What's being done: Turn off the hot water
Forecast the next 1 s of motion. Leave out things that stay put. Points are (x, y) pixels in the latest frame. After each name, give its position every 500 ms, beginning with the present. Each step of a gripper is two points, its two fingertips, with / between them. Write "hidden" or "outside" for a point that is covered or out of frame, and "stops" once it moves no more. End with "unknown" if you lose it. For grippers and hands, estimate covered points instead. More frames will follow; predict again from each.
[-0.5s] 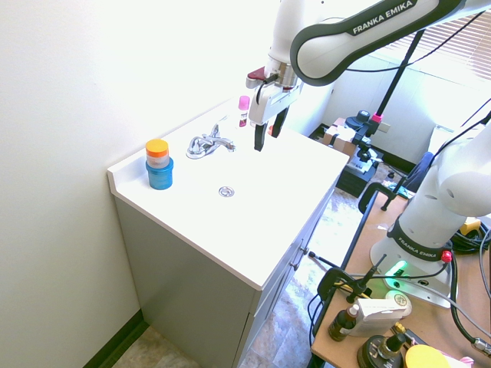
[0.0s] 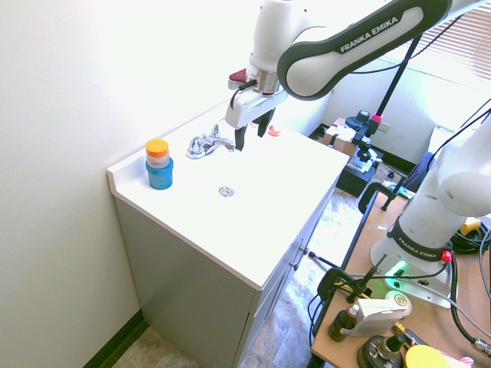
white gripper with black fingers: (239, 149)/(260, 136) (214, 143)/(238, 129) (206, 142)/(229, 127)

